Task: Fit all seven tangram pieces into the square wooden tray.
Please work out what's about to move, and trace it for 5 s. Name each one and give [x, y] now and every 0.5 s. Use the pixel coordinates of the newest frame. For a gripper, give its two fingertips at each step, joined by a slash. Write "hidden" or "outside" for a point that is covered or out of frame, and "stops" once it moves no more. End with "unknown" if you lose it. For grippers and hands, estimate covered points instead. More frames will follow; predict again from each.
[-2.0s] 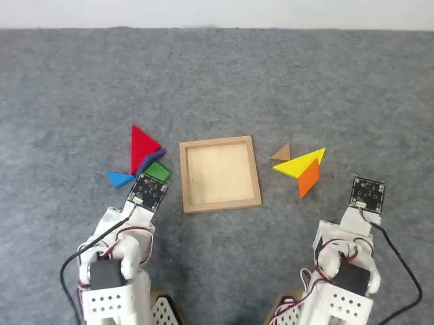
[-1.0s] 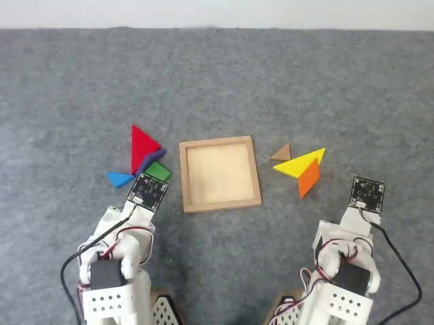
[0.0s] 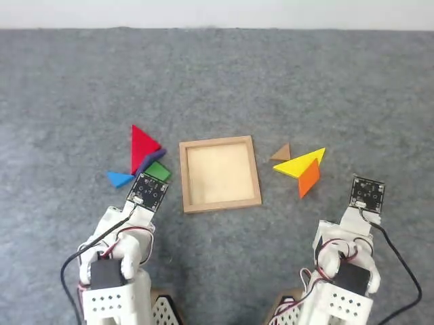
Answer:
left gripper: [135, 198]/[140, 200] [134, 196]/[140, 198] [99, 159]/[112, 159] [102, 155]/[139, 161] [113, 156]/[153, 161] [123, 157]/[160, 158] [126, 157]/[162, 156] [124, 157]/[161, 154] [121, 156]/[159, 153] [130, 142]/[174, 131] [130, 129]/[167, 127]
right gripper: [350, 213]/[355, 215] [350, 213]/[355, 215] [350, 213]/[355, 215] [350, 213]/[355, 215] [350, 213]/[355, 215] [350, 213]/[355, 215] [339, 211]/[345, 211] [321, 206]/[327, 205] [303, 202]/[309, 200] [272, 169]/[278, 167] [271, 178]/[277, 176]

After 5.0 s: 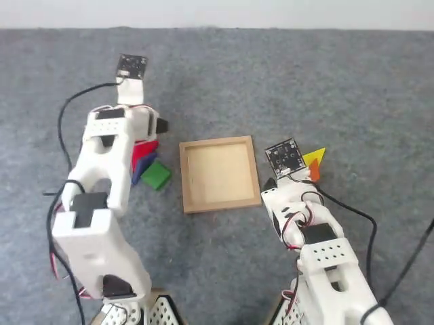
large red triangle: [140, 147] [139, 147] [139, 147] [132, 159] [122, 174] [119, 179] [119, 179] [119, 179] [124, 174] [134, 163] [139, 155]
purple triangle: [143, 166] [143, 166] [143, 166] [144, 167] [145, 168] [145, 169] [145, 169] [145, 169] [146, 168] [150, 168] [153, 167]
green square: [156, 175] [156, 175] [156, 175] [157, 176] [158, 177] [159, 177] [159, 177] [159, 177] [159, 177] [164, 177] [170, 178]
small blue triangle: [117, 181] [117, 181] [117, 181] [114, 185] [110, 190] [108, 192] [108, 192] [108, 192] [110, 193] [110, 195] hidden
left gripper: [130, 129]/[167, 127] [128, 128]/[153, 127] [125, 128]/[138, 126] [107, 143]/[116, 142] [85, 162]/[92, 162] [75, 171]/[82, 175] [86, 168]/[93, 179] [98, 166]/[106, 184] [113, 165]/[120, 185] [125, 159]/[134, 178] [129, 150]/[142, 167]

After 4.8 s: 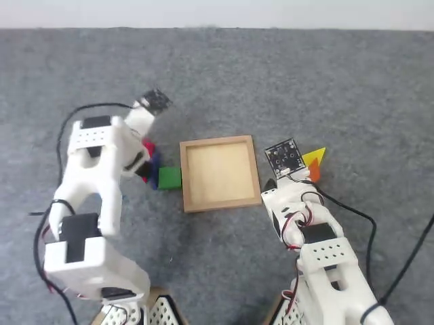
large red triangle: [139, 155] [138, 155] [137, 156] [134, 158] [132, 159] [132, 159] [131, 162] [131, 177] [138, 185] [142, 190] [142, 190]
small blue triangle: hidden hidden [108, 196] [108, 196] [108, 196] [108, 196] [108, 197] [109, 198] hidden hidden [107, 213]
left gripper: [132, 154]/[146, 175] [125, 144]/[136, 154] [118, 138]/[128, 138] [98, 151]/[106, 151] [83, 158]/[91, 158] [106, 146]/[115, 146] [110, 152]/[118, 152] [106, 172]/[115, 173] [110, 189]/[123, 199] [113, 197]/[126, 214] [116, 190]/[127, 210]

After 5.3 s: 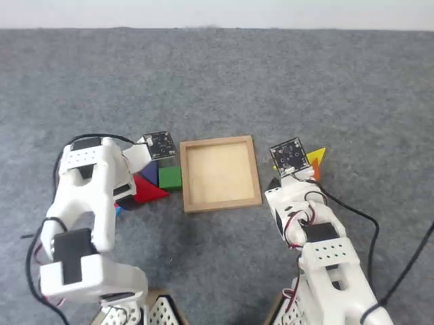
large red triangle: [142, 190] [142, 188] [140, 186] [139, 184] [138, 184] [137, 184] [137, 183] [136, 182] [160, 183] [183, 184] [201, 182]
left gripper: [121, 186]/[132, 207] [129, 179]/[139, 201] [128, 175]/[139, 198] [127, 171]/[140, 198] [126, 170]/[138, 197] [125, 169]/[137, 196] [125, 169]/[134, 196] [127, 169]/[131, 197] [150, 170]/[152, 197] [174, 170]/[174, 198] [192, 168]/[190, 194]
right gripper: [275, 177]/[281, 175] [275, 177]/[281, 175] [275, 177]/[281, 175] [275, 177]/[281, 175] [275, 177]/[281, 175] [275, 177]/[281, 175] [275, 177]/[281, 175] [275, 177]/[281, 175] [282, 176]/[288, 175] [289, 175]/[295, 174] [296, 174]/[302, 174]

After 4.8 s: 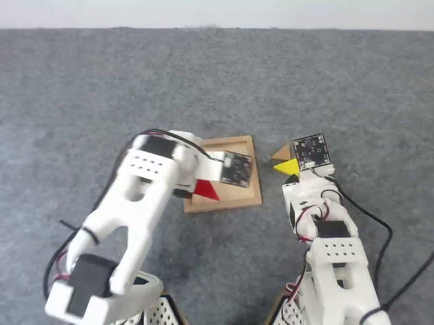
large red triangle: [197, 185] [207, 178] [213, 173] [214, 173] [214, 173] [214, 173] [212, 173] stops
left gripper: [188, 171]/[186, 198] [198, 163]/[196, 189] [202, 157]/[199, 182] [186, 160]/[193, 179] [172, 171]/[187, 177] [173, 175]/[189, 176] [172, 177]/[188, 179] [167, 182]/[183, 184] [163, 187]/[178, 188] [175, 174]/[189, 175] [178, 165]/[191, 166]
right gripper: [294, 175]/[300, 174] [300, 174]/[306, 173] [302, 173]/[309, 173] [295, 171]/[301, 170] [268, 163]/[274, 161] [245, 168]/[251, 166] [236, 177]/[242, 174] [229, 181]/[235, 178] [223, 185]/[229, 181] [223, 185]/[229, 181] [222, 188]/[227, 185]

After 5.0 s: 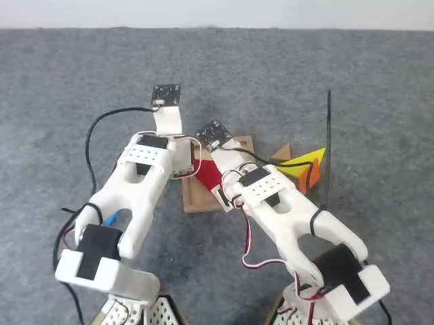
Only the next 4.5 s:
large red triangle: [209, 173] [209, 173] [211, 174] [211, 173] [204, 173] [199, 174] stops
left gripper: [178, 165]/[191, 166] [176, 160]/[190, 162] [180, 173]/[194, 175] [180, 166]/[194, 168] [152, 160]/[168, 158] [131, 160]/[149, 154] stops
right gripper: [222, 188]/[227, 185] [222, 186]/[227, 183] [227, 184]/[232, 180] [224, 185]/[229, 183] [214, 191]/[219, 188] [208, 193]/[213, 190] [217, 179]/[222, 176] [216, 179]/[222, 176] [238, 181]/[243, 177] [281, 179]/[285, 173]

